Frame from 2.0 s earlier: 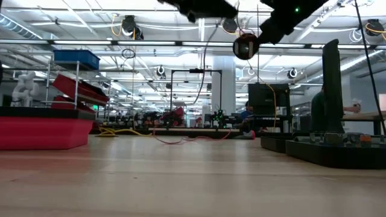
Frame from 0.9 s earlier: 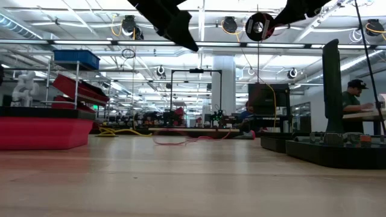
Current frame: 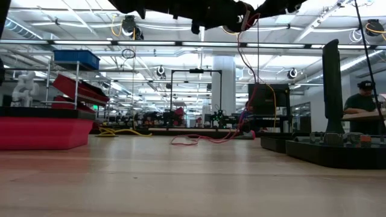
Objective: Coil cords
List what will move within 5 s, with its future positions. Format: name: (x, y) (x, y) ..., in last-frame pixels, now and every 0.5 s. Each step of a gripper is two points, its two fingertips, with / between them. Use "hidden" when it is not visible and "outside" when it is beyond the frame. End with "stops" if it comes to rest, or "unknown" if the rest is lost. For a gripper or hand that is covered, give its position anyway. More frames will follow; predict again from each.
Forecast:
black cord spool: (241, 17) (235, 14) (231, 14) (234, 20) (233, 17) (229, 15) (236, 41) (236, 22) (233, 15) (238, 34) (249, 46)
red cord: (227, 112) (226, 111) (223, 112) (214, 114) (207, 117) (206, 119) (202, 117) (196, 118) (201, 118) (200, 116) (194, 114)
robot's left gripper: (239, 18)/(246, 12) (243, 14)/(248, 5) (240, 21)/(244, 17) (237, 19)/(237, 19) (214, 49)/(214, 49) (250, 47)/(250, 47) (219, 19)/(219, 19) (206, 58)/(206, 58) (244, 66)/(244, 66) (235, 20)/(235, 20) (194, 50)/(194, 50)
robot's right gripper: (251, 17)/(251, 17) (244, 14)/(244, 14) (241, 15)/(241, 15) (244, 22)/(244, 22) (246, 7)/(246, 7) (239, 17)/(239, 17) (248, 43)/(248, 43) (246, 18)/(246, 18) (244, 6)/(244, 6) (248, 43)/(248, 43) (258, 36)/(258, 36)

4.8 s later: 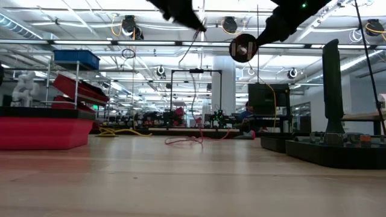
black cord spool: (244, 48) (258, 42) (261, 39) (263, 42) (262, 42) (256, 32) (249, 22) (246, 25) (245, 24) (242, 19) (242, 19)
red cord: (197, 115) (191, 113) (189, 113) (196, 117) (209, 123) (213, 122) (217, 122) (219, 121) (218, 121) (217, 122) (216, 123)
robot's left gripper: (205, 32)/(205, 32) (192, 61)/(193, 61) (186, 59)/(190, 63) (189, 63)/(191, 66) (207, 50)/(206, 45) (245, 41)/(248, 32) (250, 50)/(254, 44) (246, 49)/(246, 49) (231, 45)/(232, 44) (239, 59)/(244, 53) (245, 56)/(246, 56)
robot's right gripper: (254, 45)/(254, 45) (270, 37)/(270, 37) (270, 36)/(270, 36) (273, 39)/(273, 39) (272, 39)/(272, 39) (260, 20)/(260, 20) (260, 20)/(260, 20) (257, 26)/(257, 26) (256, 24)/(256, 24) (254, 21)/(254, 21) (253, 20)/(253, 20)

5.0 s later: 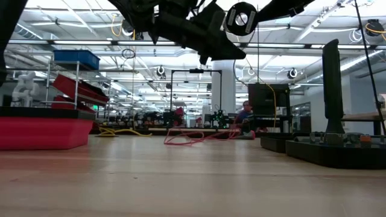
black cord spool: (242, 19) (241, 31) (248, 48) (237, 6) (234, 34) (239, 43) (243, 5) (243, 4) (242, 4) (235, 3) (230, 2)
red cord: (216, 123) (217, 122) (217, 125) (207, 127) (207, 125) (199, 120) (195, 121) (200, 118) (208, 121) stops
robot's left gripper: (245, 56)/(246, 56) (262, 26)/(262, 26) (232, 33)/(232, 33) (227, 66)/(227, 66) (247, 20)/(247, 20) (200, 39)/(200, 39) (205, 78)/(205, 78) (236, 50)/(237, 49) (212, 68)/(215, 70) (234, 31)/(239, 29) (237, 32)/(243, 30)
robot's right gripper: (253, 20)/(253, 20) (251, 29)/(251, 29) (259, 45)/(259, 45) (248, 7)/(248, 7) (245, 33)/(245, 33) (250, 40)/(250, 40) (255, 4)/(255, 4) (254, 5)/(254, 5) (253, 5)/(253, 5) (244, 2)/(244, 2) (241, 1)/(241, 1)

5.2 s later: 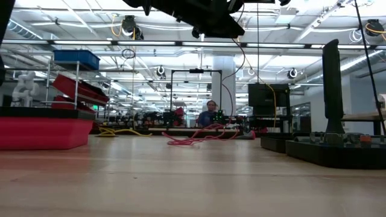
black cord spool: (229, 1) (230, 2) (229, 11) (228, 21) (235, 35) (235, 20) (233, 10) (236, 13) (239, 17) (247, 12) (248, 5)
red cord: (210, 119) (210, 119) (211, 119) (212, 119) (208, 122) (205, 124) (203, 124) (199, 122) (195, 121) (204, 121) (211, 119)
robot's left gripper: (238, 35)/(243, 33) (235, 33)/(240, 32) (236, 35)/(237, 34) (242, 25)/(242, 25) (227, 28)/(227, 28) (205, 62)/(205, 62) (242, 48)/(242, 48) (215, 25)/(215, 25) (184, 61)/(184, 61) (203, 69)/(203, 70) (230, 24)/(235, 19)
robot's right gripper: (240, 0)/(240, 0) (241, 3)/(241, 3) (241, 4)/(241, 4) (239, 17)/(239, 17) (249, 42)/(249, 42) (245, 14)/(245, 14) (241, 22)/(241, 22) (242, 53)/(242, 53) (248, 32)/(248, 32) (259, 11)/(259, 11) (261, 6)/(261, 6)

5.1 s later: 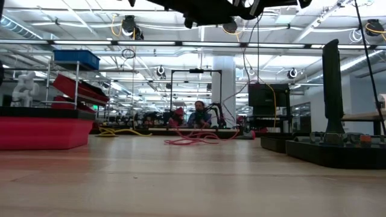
black cord spool: (248, 4) (244, 6) (243, 6) (242, 11) (242, 17) (242, 25) (238, 37) (236, 42) (238, 20) (235, 18) (238, 29)
red cord: (212, 118) (212, 118) (212, 118) (208, 118) (202, 120) (197, 121) (198, 121) (198, 121) (200, 121) (207, 120) (201, 121)
robot's left gripper: (232, 20)/(239, 14) (244, 34)/(253, 30) (248, 42)/(253, 40) (256, 32)/(256, 32) (242, 16)/(242, 16) (212, 53)/(212, 53) (249, 36)/(249, 36) (212, 17)/(212, 17) (211, 60)/(211, 60) (250, 35)/(250, 35) (216, 20)/(216, 20)
robot's right gripper: (260, 4)/(260, 4) (256, 7)/(256, 7) (253, 7)/(253, 7) (252, 12)/(252, 12) (258, 39)/(258, 39) (251, 12)/(251, 12) (243, 23)/(243, 23) (248, 44)/(248, 44) (250, 13)/(250, 13) (243, 27)/(243, 27) (253, 48)/(253, 48)

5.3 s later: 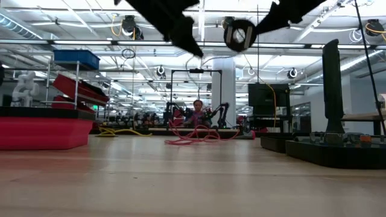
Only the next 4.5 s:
black cord spool: (240, 35) (244, 41) (249, 46) (253, 46) (255, 36) (258, 27) (255, 20) (252, 21) (245, 22) (239, 17)
red cord: (198, 122) (197, 121) (197, 120) (200, 118) (208, 118) (217, 117) (218, 116) (217, 116) (214, 116) (212, 117)
robot's left gripper: (202, 56)/(202, 56) (246, 48)/(246, 48) (229, 20)/(229, 20) (197, 51)/(197, 51) (221, 50)/(222, 47) (233, 30)/(235, 26) (242, 18)/(245, 14) (243, 16)/(243, 16) (231, 26)/(232, 26) (228, 15)/(228, 15)
robot's right gripper: (252, 32)/(252, 32) (249, 21)/(249, 21) (260, 49)/(260, 49) (270, 45)/(270, 45) (278, 46)/(278, 46) (270, 27)/(270, 27) (264, 14)/(264, 14) (263, 14)/(263, 14) (270, 30)/(269, 29) (246, 42)/(247, 41)

